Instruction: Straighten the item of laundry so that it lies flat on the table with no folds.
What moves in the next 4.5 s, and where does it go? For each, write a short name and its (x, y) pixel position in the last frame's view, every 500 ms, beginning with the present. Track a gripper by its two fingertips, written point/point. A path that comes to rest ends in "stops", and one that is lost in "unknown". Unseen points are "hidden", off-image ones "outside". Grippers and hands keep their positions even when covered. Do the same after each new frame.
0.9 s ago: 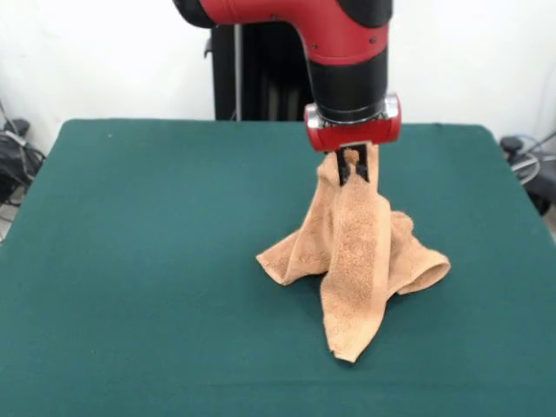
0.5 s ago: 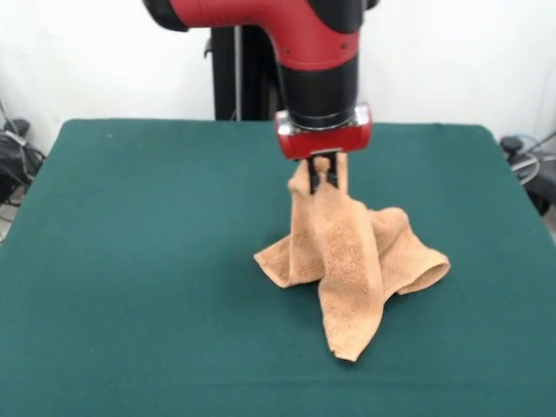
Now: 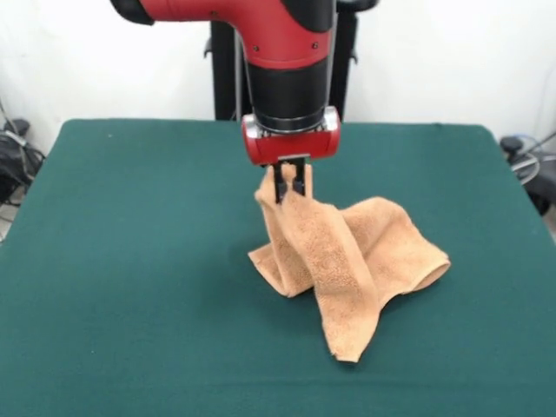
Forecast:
robot gripper: (279, 203)/(301, 199) (257, 205)/(304, 199) (253, 213)/(302, 209) (233, 219)/(287, 214) (243, 195)/(298, 190) (324, 198)/(376, 188) (375, 229)/(421, 217) (346, 251)/(388, 239) (341, 267)/(381, 254) (330, 265)/(370, 254)

